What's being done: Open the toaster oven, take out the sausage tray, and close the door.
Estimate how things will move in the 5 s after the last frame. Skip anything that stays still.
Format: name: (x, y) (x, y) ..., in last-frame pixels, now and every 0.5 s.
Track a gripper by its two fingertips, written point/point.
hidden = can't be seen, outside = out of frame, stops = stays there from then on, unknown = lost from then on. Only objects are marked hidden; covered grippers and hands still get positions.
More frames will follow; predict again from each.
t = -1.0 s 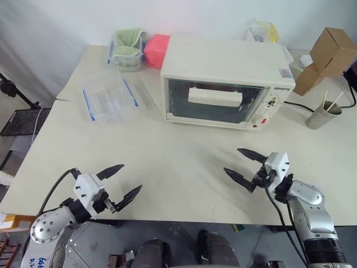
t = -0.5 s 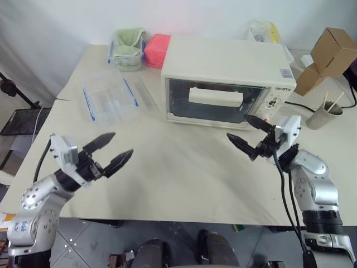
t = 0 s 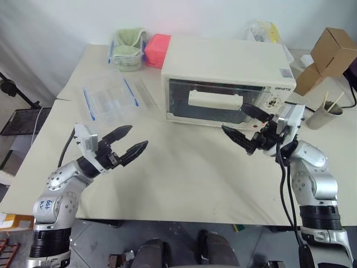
glass oven door with white handle: (214, 103) (211, 122) (211, 119) (213, 137) (207, 144) (204, 143) (202, 143) (201, 143) (200, 140) (202, 139) (205, 139)
metal baking tray: (210, 90) (210, 90) (210, 90) (216, 91) (213, 91) (210, 90) (207, 90) (207, 89) (207, 88) (205, 109) (214, 125)
red sausage: hidden (197, 84) (197, 84) (205, 84) (202, 84) (198, 84) (195, 84) (195, 83) (197, 81) (195, 102) (201, 116)
red sausage: hidden (216, 92) (216, 92) (224, 93) (221, 92) (217, 92) (214, 92) (214, 91) (215, 89) (218, 113) (225, 127)
red sausage: hidden (226, 91) (226, 91) (234, 92) (231, 92) (227, 91) (224, 91) (224, 90) (225, 89) (228, 114) (237, 126)
left gripper: (132, 126)/(148, 141) (132, 107)/(146, 116) (167, 99)/(170, 101) (182, 118)/(184, 119) (176, 134)/(179, 138) (162, 135)/(171, 145) (149, 131)/(166, 146) (159, 110)/(176, 125) (171, 89)/(187, 104) (170, 90)/(185, 103) (161, 111)/(173, 119)
right gripper: (240, 106)/(221, 126) (232, 137)/(216, 162) (233, 132)/(216, 158) (263, 162)/(245, 185) (281, 142)/(254, 161) (232, 109)/(212, 128) (216, 93)/(202, 101) (198, 90)/(196, 96) (193, 93)/(192, 95) (190, 118)/(191, 122) (198, 135)/(200, 139)

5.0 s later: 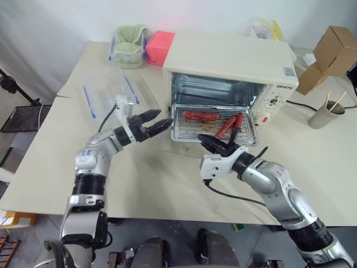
glass oven door with white handle: (205, 139) (205, 140) (204, 140) (204, 141) (202, 141) (202, 141) (203, 136) (214, 99) (218, 100) (229, 102) (229, 101)
metal baking tray: (214, 125) (210, 125) (206, 126) (208, 127) (172, 128) (127, 142) (108, 143) (104, 143) (143, 148) (195, 152) (213, 160)
red sausage: (201, 116) (196, 118) (191, 119) (188, 125) (157, 127) (114, 144) (96, 147) (92, 148) (130, 148) (180, 149) (205, 150)
red sausage: (225, 127) (221, 128) (217, 129) (214, 130) (180, 130) (138, 140) (120, 139) (117, 139) (155, 149) (200, 159) (218, 167)
red sausage: (237, 126) (233, 127) (228, 128) (223, 129) (187, 128) (149, 136) (132, 134) (128, 133) (167, 147) (213, 165) (230, 175)
left gripper: (161, 111)/(173, 119) (167, 120)/(173, 126) (173, 130)/(173, 133) (177, 136)/(176, 138) (148, 140)/(147, 143) (109, 158)/(108, 162) (94, 162)/(94, 166) (92, 162)/(92, 166) (124, 162)/(124, 166) (169, 157)/(167, 160) (190, 158)/(187, 160)
right gripper: (198, 135)/(200, 139) (194, 139)/(196, 143) (190, 142)/(192, 146) (187, 137)/(189, 155) (212, 133)/(205, 151) (242, 150)/(241, 155) (239, 150)/(240, 152) (256, 102)/(255, 105) (253, 148)/(248, 166) (274, 170)/(263, 199) (280, 179)/(267, 207)

